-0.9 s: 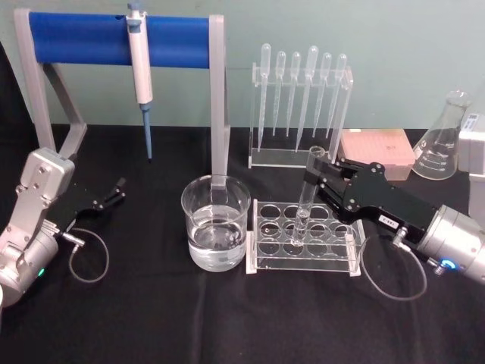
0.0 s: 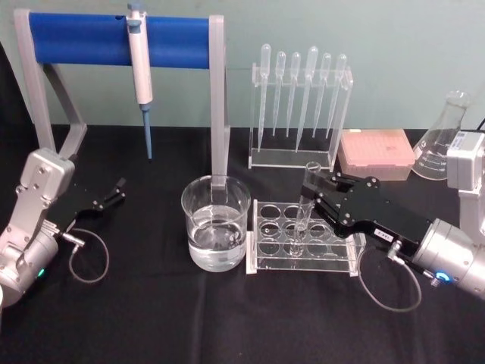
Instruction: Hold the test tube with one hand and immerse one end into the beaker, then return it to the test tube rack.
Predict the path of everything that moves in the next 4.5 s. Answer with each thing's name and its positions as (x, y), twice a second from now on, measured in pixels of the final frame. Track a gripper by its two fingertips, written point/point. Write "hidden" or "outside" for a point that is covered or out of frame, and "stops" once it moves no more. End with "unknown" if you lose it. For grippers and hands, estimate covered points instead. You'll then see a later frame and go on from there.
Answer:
clear glass test tube: (304, 212) (303, 215) (301, 217) (293, 218) (287, 218) stops
robot's right gripper: (305, 191)/(313, 182) (304, 195)/(312, 185) (301, 196)/(313, 181) (301, 180)/(328, 149) (328, 137)/(368, 113) (374, 134)/(423, 124) (387, 160)/(436, 153) (376, 170)/(424, 161) stops

